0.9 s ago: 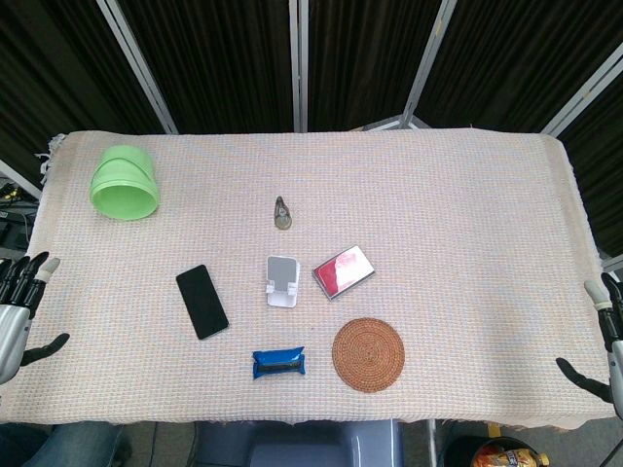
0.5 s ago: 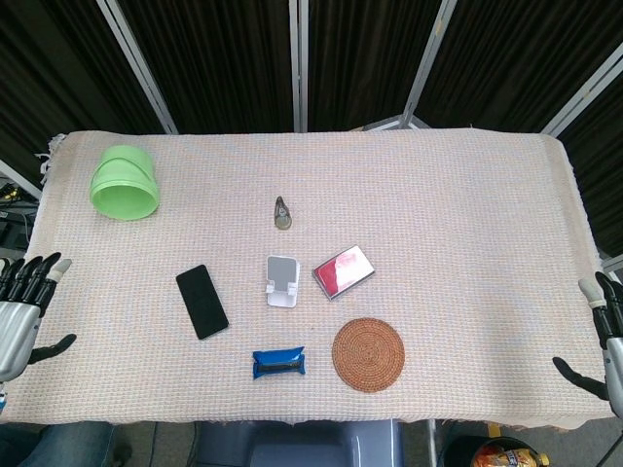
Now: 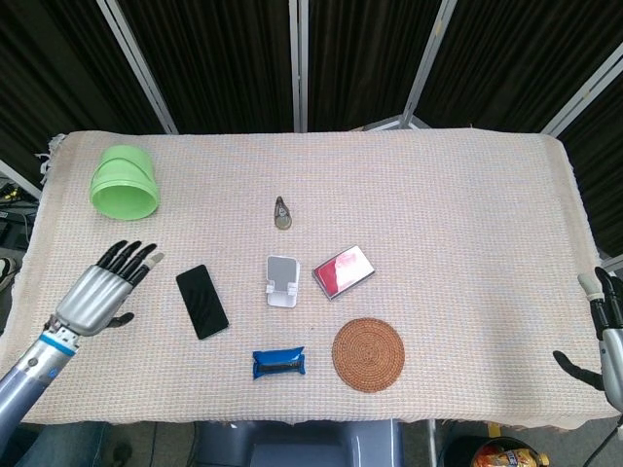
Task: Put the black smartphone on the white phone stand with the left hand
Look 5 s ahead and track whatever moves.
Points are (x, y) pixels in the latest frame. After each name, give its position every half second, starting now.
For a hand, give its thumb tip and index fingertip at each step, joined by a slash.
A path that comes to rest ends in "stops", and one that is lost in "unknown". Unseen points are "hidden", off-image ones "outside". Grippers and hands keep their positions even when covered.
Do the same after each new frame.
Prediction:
black smartphone: (202, 302) (202, 302) (202, 302) (202, 302) (200, 298) (216, 264) (253, 251) (275, 255) (281, 257) stops
left robot hand: (132, 315)/(162, 255) (166, 322)/(210, 279) (187, 324)/(237, 294) (188, 320)/(229, 298) (187, 315)/(222, 297) (205, 284)/(239, 276) (236, 264)/(277, 271) (253, 259)/(298, 276) (260, 260)/(303, 277) (262, 262)/(304, 279) (261, 265)/(304, 281)
right robot hand: (556, 353)/(580, 275) (564, 349)/(592, 273) (571, 346)/(602, 271) (575, 346)/(606, 270) (575, 347)/(606, 271) (576, 347)/(609, 271) (580, 348)/(617, 274) (586, 349)/(621, 277) stops

